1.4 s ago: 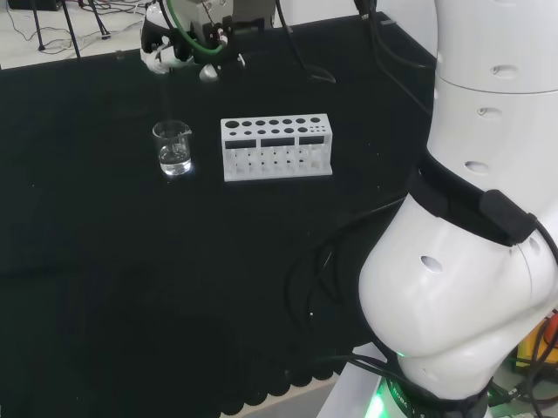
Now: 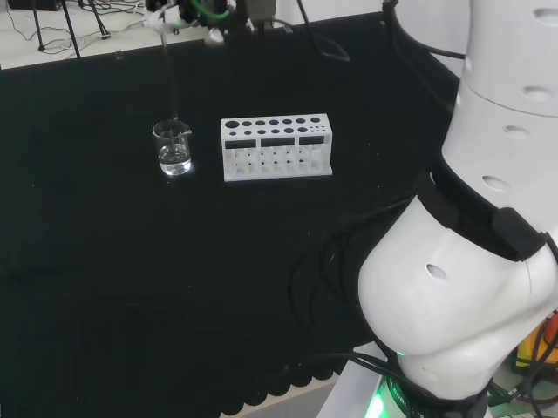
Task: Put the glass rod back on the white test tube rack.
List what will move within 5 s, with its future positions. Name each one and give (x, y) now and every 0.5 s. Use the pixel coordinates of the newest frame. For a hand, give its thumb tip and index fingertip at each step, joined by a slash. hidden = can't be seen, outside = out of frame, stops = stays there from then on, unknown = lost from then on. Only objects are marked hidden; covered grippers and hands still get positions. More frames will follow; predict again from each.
clear glass rod: (168, 68) (216, 54) (259, 45) (251, 53) (240, 64) (242, 70) (243, 77) (246, 88) (247, 97) (248, 104) (248, 108)
five-fingered robot hand: (161, 24)/(155, 24) (214, 10)/(208, 10) (259, 3)/(253, 2) (251, 12)/(245, 11) (239, 24)/(233, 23) (241, 29)/(235, 29) (242, 36)/(236, 35) (244, 48)/(238, 46) (246, 56)/(240, 55) (249, 63)/(243, 62) (249, 66)/(243, 65)

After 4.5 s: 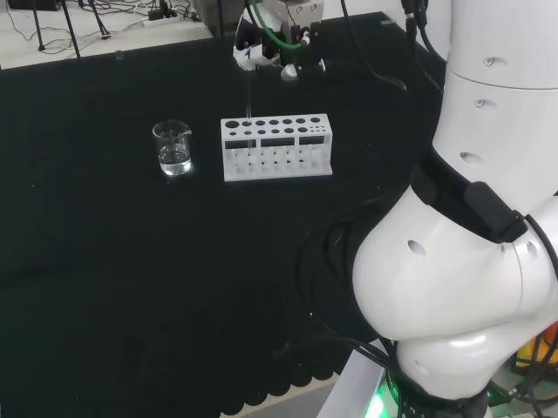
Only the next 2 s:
five-fingered robot hand: (249, 63)/(243, 62) (249, 66)/(243, 65) (248, 71)/(242, 69) (251, 69)/(238, 52) (255, 67)/(234, 36)

